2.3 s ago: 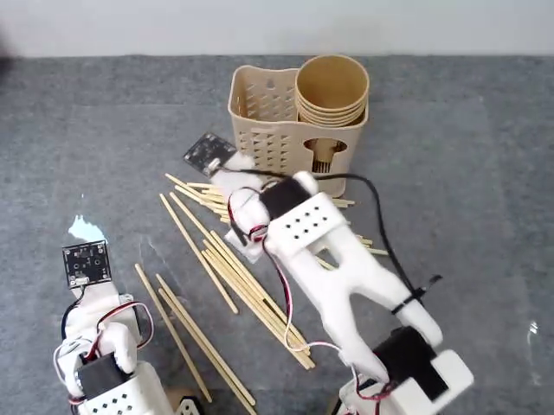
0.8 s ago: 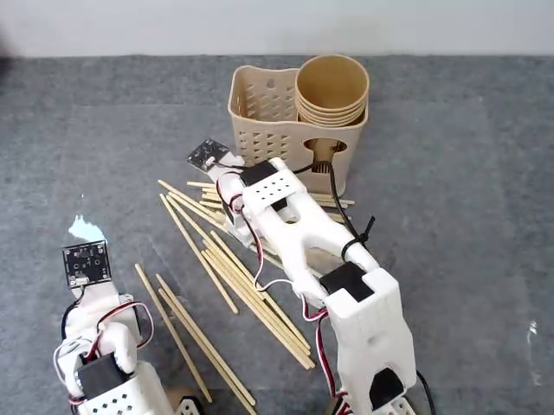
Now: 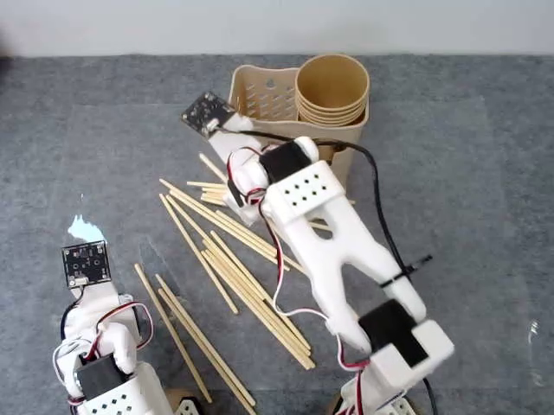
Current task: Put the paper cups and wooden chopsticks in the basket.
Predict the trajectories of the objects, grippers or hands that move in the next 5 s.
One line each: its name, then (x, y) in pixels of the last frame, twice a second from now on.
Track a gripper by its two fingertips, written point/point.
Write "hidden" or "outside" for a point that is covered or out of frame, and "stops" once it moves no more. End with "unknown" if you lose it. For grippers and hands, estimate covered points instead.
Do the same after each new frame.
wooden chopstick: (258, 212) (228, 170) (209, 108) (245, 56) (255, 30) (246, 37) (240, 41) hidden hidden (255, 105) hidden
wooden chopstick: (261, 212) (230, 170) (212, 108) (248, 56) (258, 30) hidden hidden hidden hidden (258, 104) hidden
wooden chopstick: (299, 259) hidden hidden hidden hidden hidden hidden hidden hidden hidden (293, 128)
right gripper: (240, 196)/(246, 190) (218, 164)/(224, 158) (196, 103)/(204, 96) (218, 35)/(229, 30) (220, 0)/(231, 0) (237, 0)/(247, 0) (250, 0)/(261, 0) (259, 0)/(269, 0) (259, 2)/(282, 0) (249, 78)/(275, 71) (240, 159)/(266, 145)

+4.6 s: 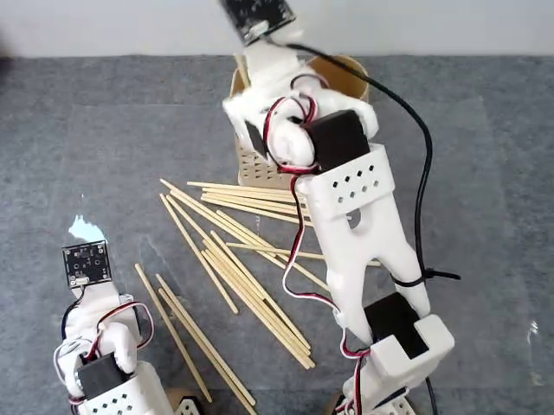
wooden chopstick: (225, 225) (225, 225) (225, 225) (225, 224) (226, 222) (227, 220) (229, 223) (229, 218) (217, 179) (216, 132) (244, 81)
wooden chopstick: (237, 232) (237, 232) (237, 232) (238, 231) (239, 230) (240, 229) (235, 230) (231, 225) (234, 195) (238, 156) (253, 104)
wooden chopstick: (278, 253) (278, 253) (278, 253) (277, 252) (276, 250) (274, 247) (270, 251) (268, 253) (271, 248) (271, 264) (307, 270)
wooden chopstick: (304, 254) (304, 254) (304, 254) (302, 255) (298, 256) (293, 257) (291, 252) (285, 237) (264, 201) hidden (298, 255)
right gripper: (247, 93)/(274, 85) (234, 172)/(258, 157) (214, 220)/(236, 202) (217, 232)/(236, 215) (224, 232)/(238, 218) (231, 232)/(240, 222) (232, 231)/(239, 223) (231, 224)/(237, 218) (227, 193)/(234, 187) (227, 154)/(236, 147) (232, 75)/(243, 71)

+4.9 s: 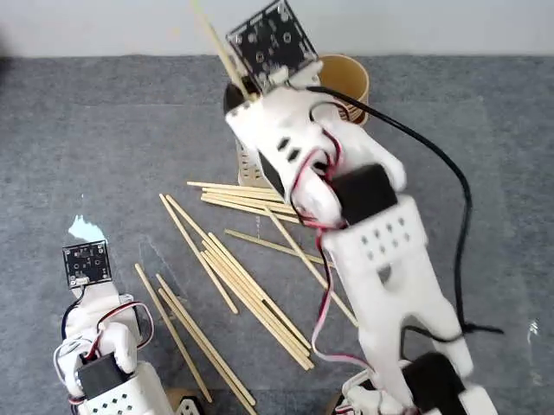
wooden chopstick: (241, 86) (253, 61) (263, 44) (264, 59) (262, 69) hidden hidden hidden hidden (275, 132) (275, 132)
wooden chopstick: (253, 104) hidden hidden hidden hidden hidden hidden hidden hidden (282, 137) (282, 137)
wooden chopstick: (311, 267) (292, 283) (276, 296) stops
right gripper: (232, 85)/(242, 80) (234, 38)/(244, 35) (238, 4)/(249, 4) (249, 29)/(261, 26) (253, 63)/(270, 60) (258, 74)/(287, 68) (253, 99)/(285, 90) (244, 167)/(272, 155) (238, 216)/(263, 200) (232, 265)/(255, 246) (231, 272)/(251, 254)

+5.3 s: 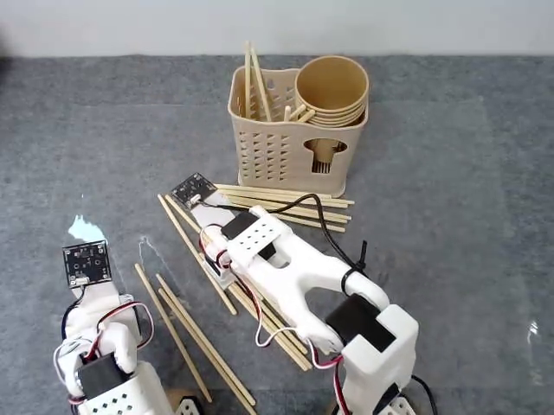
wooden chopstick: (273, 296) (270, 295) (269, 294) (277, 290) (300, 278) (323, 266) stops
wooden chopstick: hidden hidden hidden (278, 256) (286, 258) (293, 261) stops
wooden chopstick: (197, 254) (197, 254) (191, 259) (166, 276) (164, 278) stops
wooden chopstick: (215, 247) (217, 245) (222, 248) (237, 235) (243, 158) (250, 80) (260, 44) (253, 89) (250, 103) stops
wooden chopstick: (259, 293) (260, 292) (261, 289) (256, 274) (249, 269) (243, 265) stops
wooden chopstick: (256, 297) (257, 297) (260, 301) (260, 306) (258, 309) stops
wooden chopstick: (258, 309) (258, 309) (256, 310) (248, 316) stops
wooden chopstick: (253, 311) (253, 311) (252, 316) (250, 342) (252, 363) (255, 385) stops
right gripper: (230, 277)/(248, 259) (233, 269)/(243, 259) (236, 265)/(243, 259) (236, 238)/(243, 232) (239, 155)/(248, 150) (242, 72)/(253, 68) (242, 11)/(255, 10) (250, 17)/(277, 10) (261, 146)/(288, 135) (253, 205)/(278, 191) (240, 240)/(263, 222)

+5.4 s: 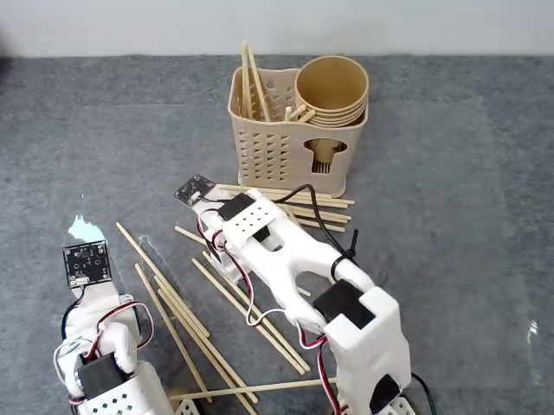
wooden chopstick: (323, 265) (300, 271) (318, 268) hidden hidden (334, 277) stops
wooden chopstick: (294, 261) (268, 273) (251, 252) (247, 233) (247, 215) (240, 223) (233, 235) (230, 238) (230, 245) (237, 173) (244, 102)
wooden chopstick: (242, 261) (240, 262) (231, 236) (196, 214) (154, 193) (115, 167) (98, 153) stops
wooden chopstick: (260, 190) (260, 190) (260, 190) (218, 192) (166, 194) (143, 200) (141, 206) stops
right gripper: (230, 267)/(251, 246) (232, 261)/(241, 253) (229, 238)/(235, 232) (215, 186)/(221, 180) (197, 127)/(205, 121) (208, 160)/(222, 149) (216, 223)/(236, 205) (218, 246)/(237, 227) (223, 243)/(229, 237) (225, 160)/(232, 155) (227, 77)/(235, 73)

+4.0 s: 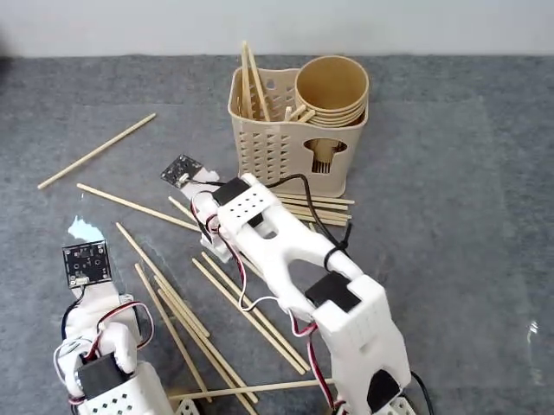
beige plastic basket: (297, 131) (297, 131) (297, 131) (296, 142) (295, 161) (293, 179) (307, 164) (318, 131) (315, 119) stops
stack of paper cups: (331, 105) (331, 105) (331, 105) (329, 124) (327, 155) (325, 187) (345, 168) (354, 130) (347, 118) (343, 118) (342, 116)
wooden chopstick: (247, 102) hidden hidden hidden hidden (242, 197) (256, 164) hidden hidden hidden hidden
wooden chopstick: (230, 245) (237, 173) (244, 102) hidden hidden hidden (292, 132) (293, 113) (288, 99) (278, 101) (277, 98)
right gripper: (223, 243)/(229, 237) (225, 160)/(232, 155) (227, 77)/(235, 73) (231, 78)/(239, 74) (236, 135)/(244, 131) (242, 193)/(249, 187) (260, 178)/(267, 173) (267, 137)/(275, 133) (265, 130)/(272, 124) (263, 132)/(269, 126) (263, 127)/(272, 115)

